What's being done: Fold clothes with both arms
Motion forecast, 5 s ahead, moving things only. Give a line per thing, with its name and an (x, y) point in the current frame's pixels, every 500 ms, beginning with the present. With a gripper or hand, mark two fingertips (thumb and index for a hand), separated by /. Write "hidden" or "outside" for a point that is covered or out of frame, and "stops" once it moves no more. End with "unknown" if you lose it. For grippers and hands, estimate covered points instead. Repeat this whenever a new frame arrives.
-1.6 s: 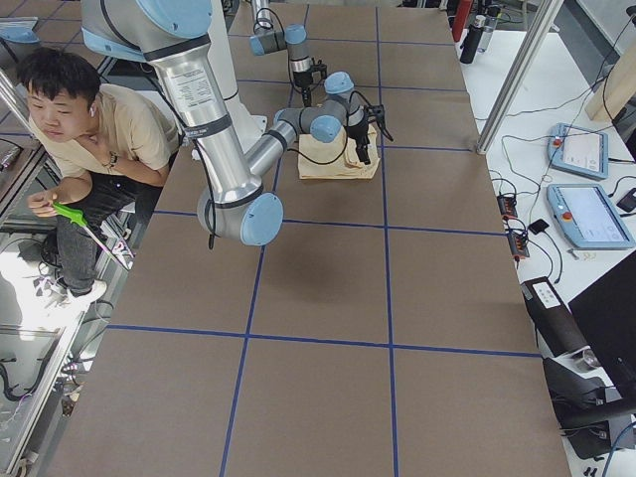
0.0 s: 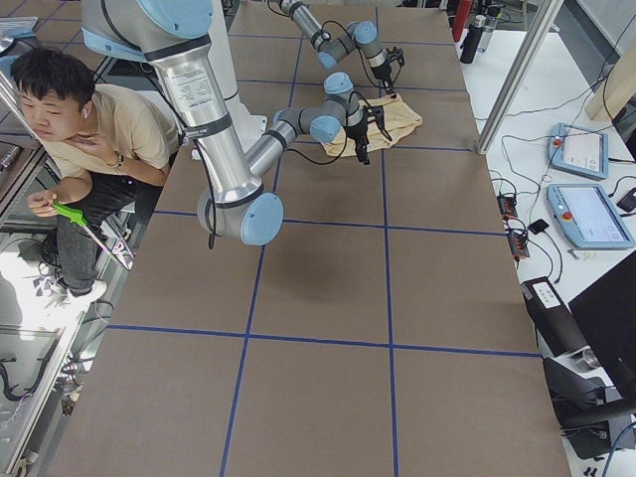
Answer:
pale yellow shirt: (371, 126) (382, 126) (386, 126) (388, 126) (388, 126) (388, 126) (388, 126) (385, 127) (380, 130) (374, 133) (370, 135)
hand on the right: (84, 137)/(64, 140) (82, 136)/(61, 140) (82, 137)/(61, 140) (82, 137)/(61, 141) (82, 138)/(61, 142) (83, 139)/(62, 144) (83, 140)/(64, 147) (84, 141)/(67, 149) (86, 143)/(71, 150) (87, 145)/(75, 151) (82, 155)/(73, 162)
robot's left gripper: (396, 101)/(396, 101) (421, 105)/(421, 105) (428, 96)/(428, 99) (426, 83)/(424, 93) (421, 79)/(419, 89) stops
robot's right gripper: (367, 145)/(367, 164) (365, 144)/(365, 162) (363, 143)/(363, 161) (362, 136)/(360, 155) (356, 135)/(351, 150) (354, 137)/(350, 147) (352, 140)/(349, 149) (351, 141)/(349, 148) (350, 145)/(350, 145) (339, 149)/(339, 149) (323, 153)/(323, 153)

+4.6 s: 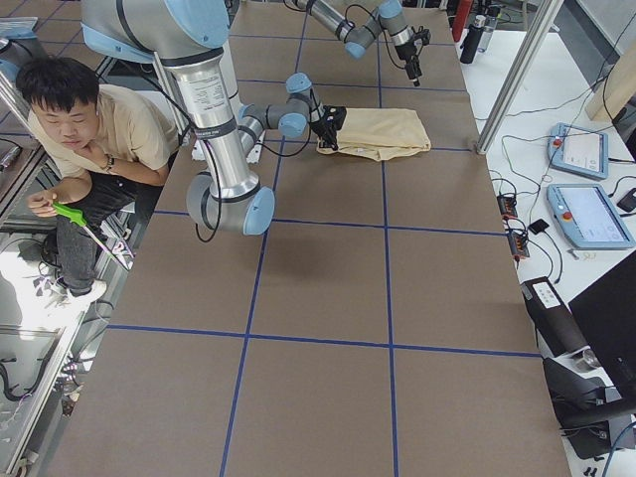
pale yellow shirt: (374, 133) (370, 135) (365, 138) (361, 140) stops
hand on the right: (87, 145)/(75, 151) (82, 156)/(73, 163) (76, 167)/(70, 175) (70, 177)/(67, 187) (66, 177)/(60, 186) (66, 177)/(60, 186) (66, 177)/(60, 185) (67, 177)/(60, 185) (69, 178)/(61, 187) (72, 181)/(64, 190) (77, 190)/(70, 199)
robot's left gripper: (419, 78)/(417, 87) (419, 77)/(417, 87) (418, 77)/(416, 86) (415, 78)/(413, 87) (408, 77)/(405, 86) (408, 77)/(405, 86) (408, 77)/(405, 86) (408, 78)/(404, 86) (408, 77)/(405, 86) (405, 73)/(402, 81) (376, 77)/(375, 84)
robot's right gripper: (336, 150)/(336, 150) (323, 153)/(323, 153) (325, 151)/(325, 154) (333, 130)/(331, 143) (336, 128)/(335, 139) (334, 136)/(335, 145) (333, 140)/(334, 148) (334, 144)/(336, 151) (331, 163)/(335, 170) (336, 145)/(338, 156) (337, 133)/(335, 151)

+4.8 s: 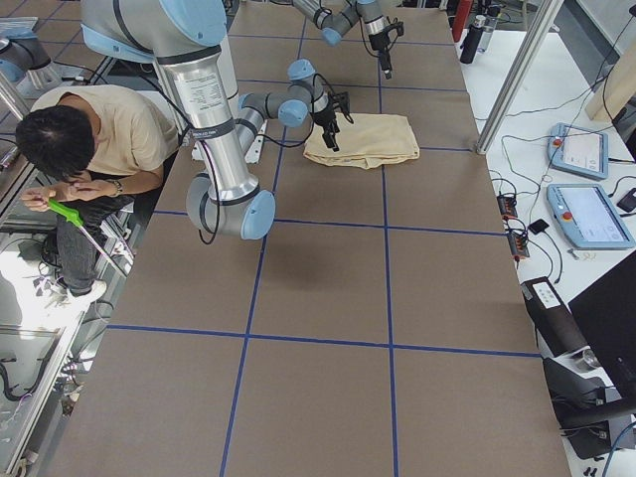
hand on the right: (74, 183)/(66, 192) (84, 205)/(81, 215) (94, 227)/(96, 238) (98, 236)/(102, 246) stops
robot's left gripper: (388, 74)/(387, 80) (346, 91)/(346, 96) (322, 108)/(324, 113) (317, 113)/(319, 118) stops
robot's right gripper: (337, 134)/(337, 151) (336, 133)/(333, 152) (336, 134)/(333, 152) (335, 134)/(333, 153) (335, 134)/(333, 152) (330, 135)/(327, 154) (323, 144)/(317, 161) (324, 150)/(319, 164) (325, 153)/(321, 162) (324, 154)/(322, 161) (323, 156)/(323, 156)

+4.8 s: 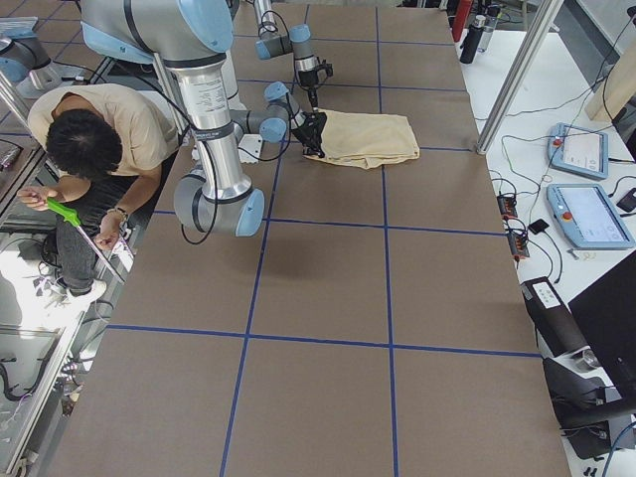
pale yellow shirt: (361, 138) (361, 136) (353, 135) (340, 134) (333, 134) (340, 136) (347, 138) (350, 137) (353, 135) stops
hand on the left: (46, 196)/(39, 198) (46, 196)/(38, 198) (45, 196)/(38, 199) (44, 196)/(37, 199) (43, 197)/(36, 199) (43, 199)/(35, 200) (42, 202)/(34, 201) (45, 198)/(39, 199) (49, 195)/(43, 198) (55, 194)/(52, 200) (60, 194)/(59, 200)
hand on the right: (95, 238)/(101, 248) (95, 238)/(101, 248) (95, 238)/(101, 249) (95, 238)/(101, 249) (95, 238)/(101, 249) (95, 238)/(101, 249) (95, 238)/(101, 249) (95, 238)/(100, 249) (94, 238)/(98, 249) (74, 218)/(78, 229) (63, 204)/(65, 213)
robot's left gripper: (317, 117)/(317, 117) (316, 114)/(316, 114) (309, 101)/(309, 101) (292, 85)/(292, 85) (299, 93)/(299, 93) (321, 94)/(321, 94) (347, 100)/(347, 101) (364, 103)/(365, 103) (374, 91)/(374, 98) (379, 81)/(377, 91) (379, 81)/(377, 91)
robot's right gripper: (323, 156)/(323, 157) (323, 151)/(323, 151) (313, 141)/(313, 141) (298, 134)/(298, 134) (312, 135)/(312, 135) (339, 136)/(339, 136) (355, 140)/(355, 140) (365, 144)/(365, 145) (371, 129)/(370, 139) (361, 123)/(360, 139) (359, 131)/(359, 143)

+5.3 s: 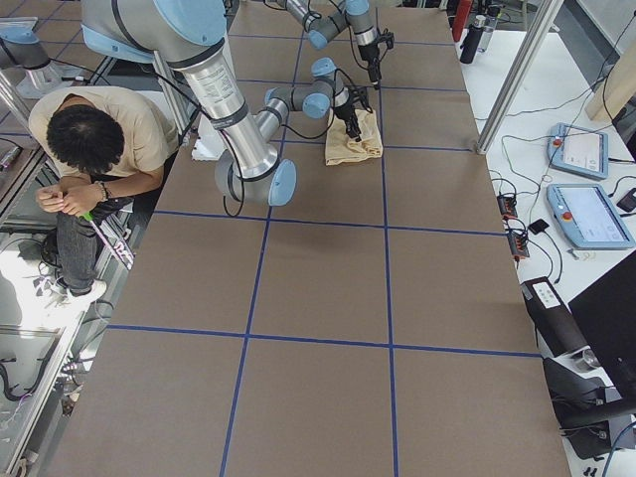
hand on the left: (62, 193)/(62, 200) (59, 195)/(63, 202) (57, 197)/(65, 204) (51, 195)/(63, 201) (48, 194)/(62, 200) (48, 194)/(62, 199) (43, 200)/(60, 200) outside outside outside outside
robot's left gripper: (379, 81)/(377, 91) (379, 81)/(377, 90) (379, 81)/(378, 90) (379, 81)/(377, 90) (375, 64)/(372, 73) (372, 19)/(365, 31) outside outside outside outside outside
robot's right gripper: (359, 133)/(359, 142) (366, 139)/(366, 139) (384, 142)/(384, 142) (398, 140)/(399, 145) (407, 125)/(408, 141) (397, 149)/(403, 169) (371, 222)/(379, 249) (317, 293)/(322, 327) (308, 302)/(310, 337) (305, 305)/(307, 340) (301, 310)/(303, 345)

